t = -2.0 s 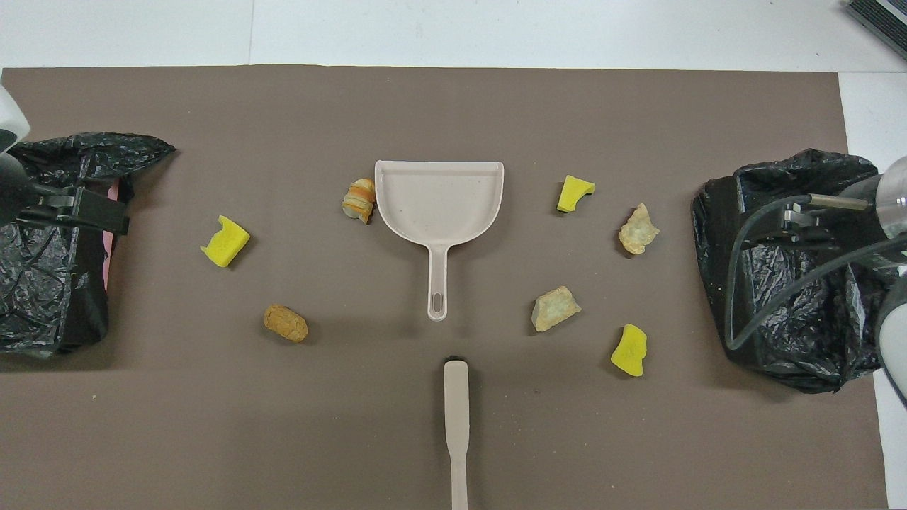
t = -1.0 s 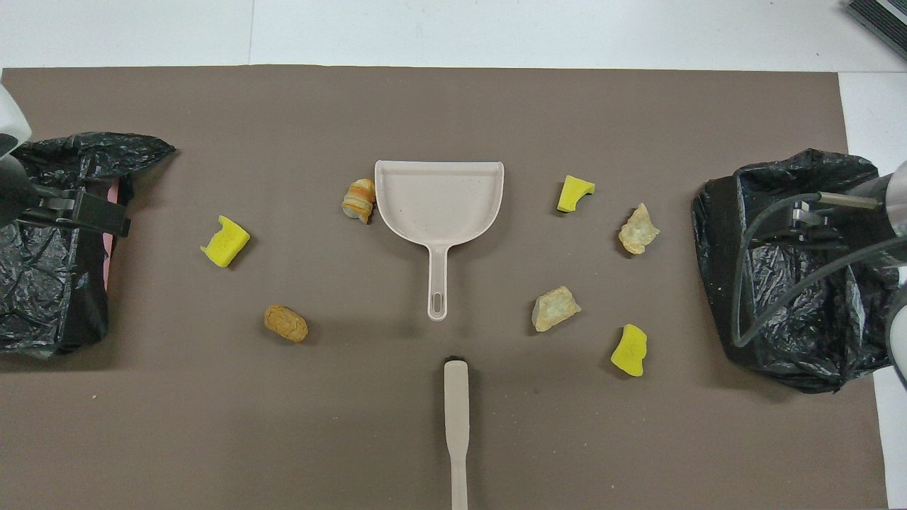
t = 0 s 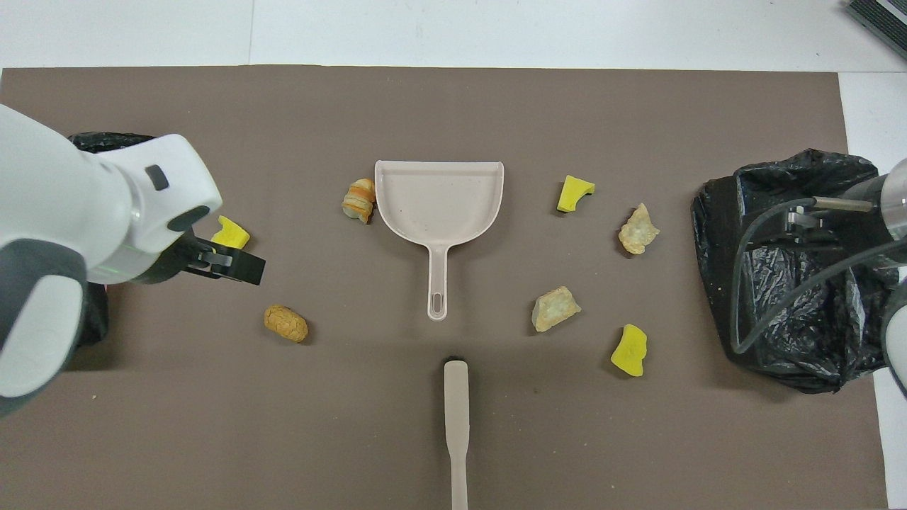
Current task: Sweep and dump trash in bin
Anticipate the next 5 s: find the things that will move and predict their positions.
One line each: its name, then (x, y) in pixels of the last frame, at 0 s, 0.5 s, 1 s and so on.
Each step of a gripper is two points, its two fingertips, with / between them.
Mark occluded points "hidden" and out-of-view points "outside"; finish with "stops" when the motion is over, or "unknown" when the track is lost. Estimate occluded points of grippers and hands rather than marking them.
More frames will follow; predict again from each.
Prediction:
beige dustpan: (439, 218) (439, 218) (439, 218) (439, 218) (439, 218) (439, 218) (435, 215) (431, 211) (469, 186) (495, 175) (488, 196)
beige hand brush: (456, 436) (456, 436) (456, 436) (456, 436) (456, 436) (456, 436) (438, 432) (417, 428) (365, 382) (302, 331) (220, 279)
robot's left gripper: (251, 272)/(178, 257) (358, 339)/(290, 323) (444, 412)/(384, 401) (481, 472)/(426, 462) (485, 482)/(432, 474) (475, 478)/(443, 474) (459, 477)/(444, 476) (427, 465)/(412, 466) (384, 431)/(368, 432) (319, 358)/(303, 360) (236, 295)/(221, 300)
robot's right gripper: (824, 253)/(745, 242) (793, 243)/(715, 235) (671, 219)/(602, 212) (552, 223)/(493, 214) (469, 255)/(416, 248) (459, 274)/(407, 272) (449, 282)/(424, 282) (452, 275)/(434, 278) (524, 226)/(508, 234) (577, 200)/(570, 216) (568, 193)/(566, 210)

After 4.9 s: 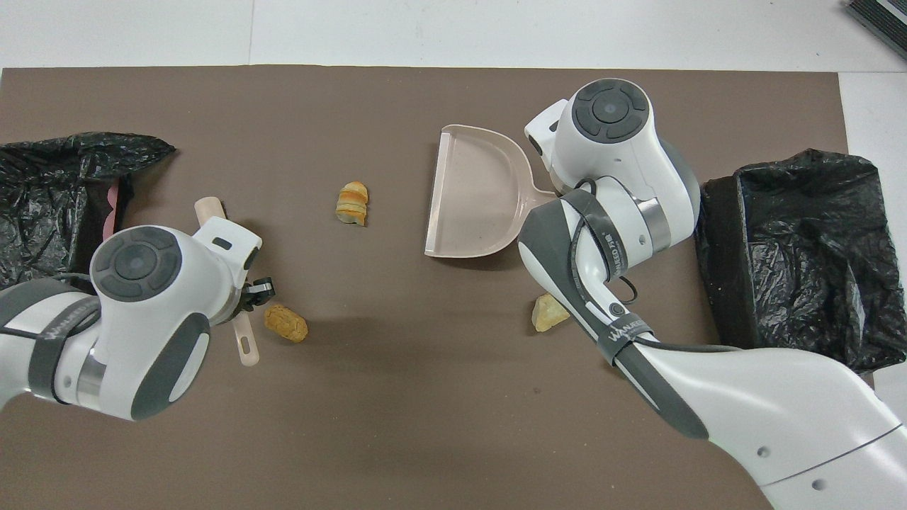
beige dustpan: (490, 194) (470, 210) (465, 214) (465, 214) (465, 214) (465, 214) (464, 215) (463, 218) stops
beige hand brush: (228, 281) (170, 267) (231, 261) (304, 257) (368, 272) (411, 287) (380, 300) (314, 346) (288, 371) (329, 320) (370, 285)
striped croissant piece: (353, 203) (353, 203) (353, 203) (363, 200) (393, 209) (392, 214) (387, 217) (386, 218) (384, 220) (384, 220) (396, 209)
yellow sponge scrap: hidden (225, 242) (268, 233) (337, 232) (404, 246) (454, 244) (460, 244) (461, 248) stops
brown nugget: (286, 323) (286, 323) (286, 323) (286, 323) hidden hidden hidden hidden hidden (333, 286) (375, 239)
robot's left gripper: (247, 303)/(231, 308) (172, 289)/(156, 293) (244, 285)/(229, 288) (314, 280)/(300, 281) (377, 296)/(363, 296) (439, 310)/(425, 310) (397, 317)/(382, 321) (339, 366)/(325, 375) (316, 387)/(303, 398) (352, 338)/(340, 347) (388, 291)/(376, 299)
robot's right gripper: (569, 194)/(567, 211) (549, 200)/(548, 217) (542, 201)/(542, 218) stops

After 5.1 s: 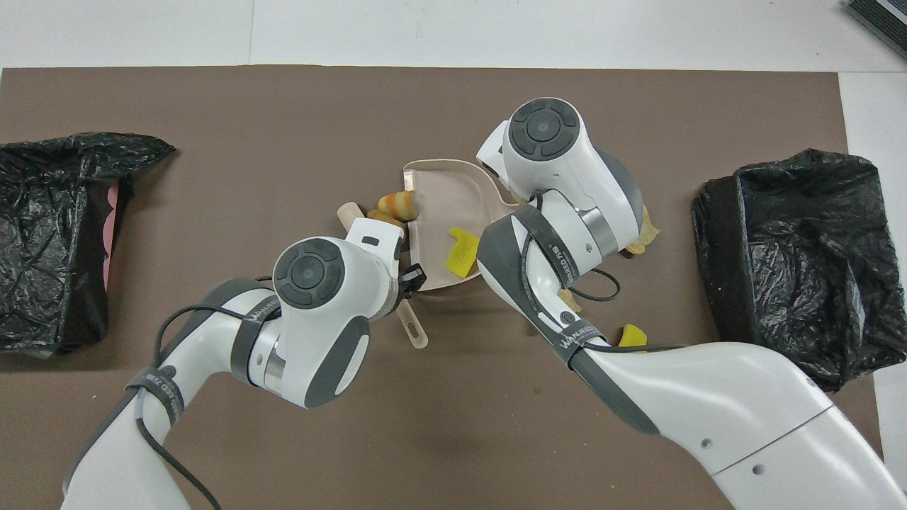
beige dustpan: (461, 222) (459, 225) (462, 222) (529, 178) (676, 187) (813, 227) (852, 258) (857, 260) (854, 254) (889, 238) (839, 208)
beige hand brush: (381, 275) (449, 292) (411, 275) (402, 302) (425, 409) (418, 432) stops
striped croissant piece: (400, 205) (448, 193) (448, 193) (522, 150) (659, 159) (794, 195) (825, 227) (819, 233) (775, 239) stops
yellow sponge scrap: (462, 252) (469, 254) (463, 256) (524, 221) (669, 235) (816, 273) (860, 300) (852, 306) (814, 312) (819, 315) (821, 316)
brown nugget: (387, 225) (469, 208) (476, 210) (547, 177) (690, 187) (830, 220) (869, 245) (852, 255) (785, 279) stops
robot's left gripper: (404, 291)/(392, 298) (466, 314)/(452, 317) (427, 297)/(414, 300) (419, 324)/(404, 328) (438, 434)/(423, 437) (437, 461)/(412, 467) (422, 374)/(368, 391) (354, 299)/(298, 313) (240, 251)/(176, 253) (153, 250)/(81, 245) (138, 251)/(65, 243)
robot's right gripper: (539, 201)/(541, 218) (539, 202)/(541, 218) (540, 202)/(542, 218) (622, 178)/(620, 195) (783, 184)/(784, 204) outside outside outside outside outside outside

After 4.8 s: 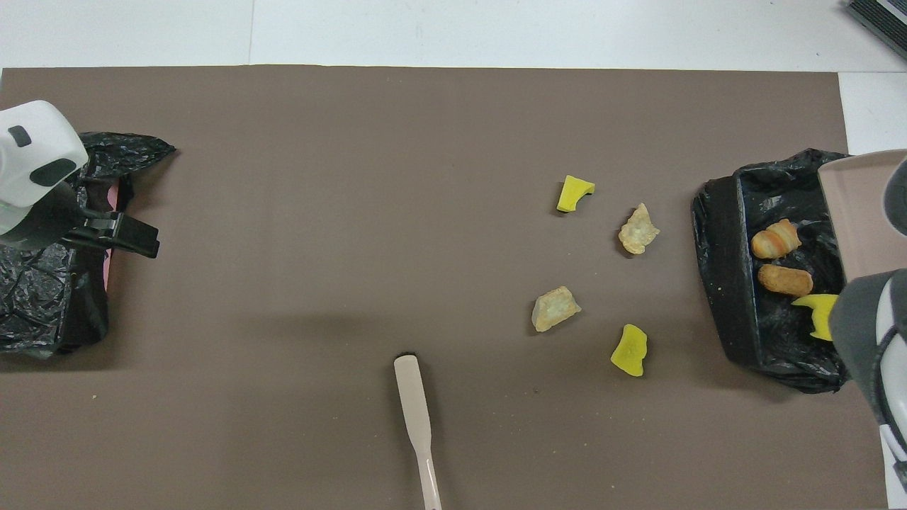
beige dustpan: (891, 225) (770, 186) (648, 146) (558, 153) (474, 172) (424, 195) (414, 201) (412, 205) stops
robot's left gripper: (149, 248)/(78, 241) (118, 249)/(43, 243) (124, 230)/(47, 232) (132, 230)/(55, 231) (131, 228)/(54, 230) (131, 227)/(54, 230) (129, 227)/(52, 230) (133, 228)/(56, 230) (137, 225)/(61, 227) (177, 220)/(104, 217) (274, 213)/(208, 210)
robot's right gripper: outside (900, 181)/(894, 206) (741, 189)/(726, 208) (595, 198)/(576, 206) (488, 235)/(469, 237) (427, 257)/(408, 257) (418, 265)/(400, 265) (416, 268)/(398, 268) (419, 266)/(395, 266) (433, 279)/(391, 281) (474, 367)/(408, 375)

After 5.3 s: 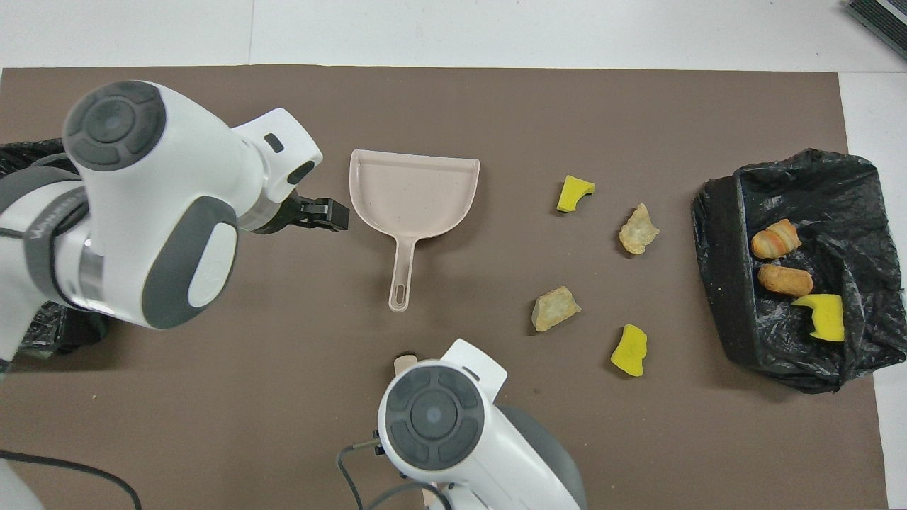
beige dustpan: (412, 211) (412, 211) (412, 211) (412, 211) (411, 197) (407, 211) (414, 240) (424, 268) (438, 297) (447, 311) (450, 312)
beige hand brush: (418, 432) (418, 432) (418, 432) (414, 436) (441, 422) (546, 401) (616, 395) (651, 415) (637, 418) (574, 404) (512, 395)
curved yellow sponge scrap: (629, 350) (629, 350) (629, 350) (629, 350) (629, 350) (629, 350) (629, 350) (629, 350) (616, 344) (557, 324) (484, 300)
pale bread chunk: (556, 307) (556, 307) (556, 307) (556, 307) (556, 307) (556, 307) (556, 307) (556, 307) (556, 307) (540, 296) (516, 289)
robot's left gripper: (333, 222)/(272, 217) (412, 252)/(357, 247) (424, 275)/(372, 271) (411, 274)/(391, 273) (399, 266)/(382, 263) (363, 273)/(349, 262) (336, 273)/(330, 256) (341, 282)/(339, 264) (363, 313)/(362, 295) (367, 323)/(366, 305) (370, 322)/(370, 304)
robot's right gripper: (468, 427)/(405, 438) (467, 497)/outside (463, 500)/outside outside (457, 502)/(440, 504) (540, 484)/(522, 480) (606, 471)/(589, 463) (643, 484)/(626, 475) (627, 490)/(611, 481) (573, 466)/(556, 462) (524, 467)/(507, 470)

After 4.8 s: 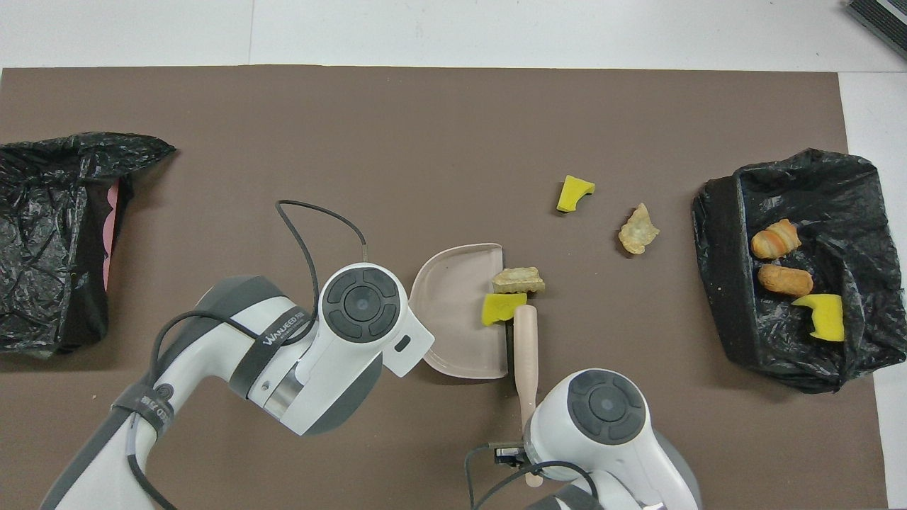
beige dustpan: (449, 312) (452, 312) (452, 306) (452, 300) (455, 299) (454, 303) (453, 303) (453, 301) (449, 289) (444, 276) (441, 269)
beige hand brush: (529, 394) (490, 397) (558, 329) (625, 261) (688, 240) (645, 248) (569, 280) (532, 320) (534, 340) (531, 331) (513, 293)
curved yellow sponge scrap: (503, 307) (459, 290) (457, 283) (455, 275) (455, 272) (450, 277) (448, 278) (448, 277) (448, 273) (445, 261) (441, 255)
small yellow sponge wedge: (574, 193) (574, 193) (574, 193) (574, 193) (574, 193) (574, 193) (508, 226) (477, 247) (472, 264) (468, 251) (461, 242)
pale bread chunk: (519, 281) (513, 300) (516, 293) (519, 286) (520, 286) (518, 289) (498, 302) (470, 330) (463, 320) (462, 310) (458, 302)
pointed pale bread chunk: (638, 229) (638, 229) (638, 229) (638, 229) (638, 229) (609, 237) (532, 270) (494, 312) (490, 322) (485, 305) (479, 278)
robot's left gripper: (370, 322)/(369, 304) (371, 322)/(371, 304) (372, 323)/(370, 305) (375, 330)/(370, 313) (379, 333)/(374, 317) (382, 346)/(374, 329) (380, 348)/(372, 332) (380, 347)/(372, 330) (382, 333)/(374, 317) (376, 319)/(369, 303) (373, 313)/(365, 297)
robot's right gripper: (541, 461)/(525, 461) (518, 470)/(501, 474) (564, 409)/(547, 413) (654, 322)/(637, 326) (718, 294)/(701, 296) (680, 295)/(665, 301) (601, 321)/(588, 328) (575, 376)/(561, 385) (593, 405)/(578, 415) (571, 402)/(555, 409) (544, 374)/(526, 379)

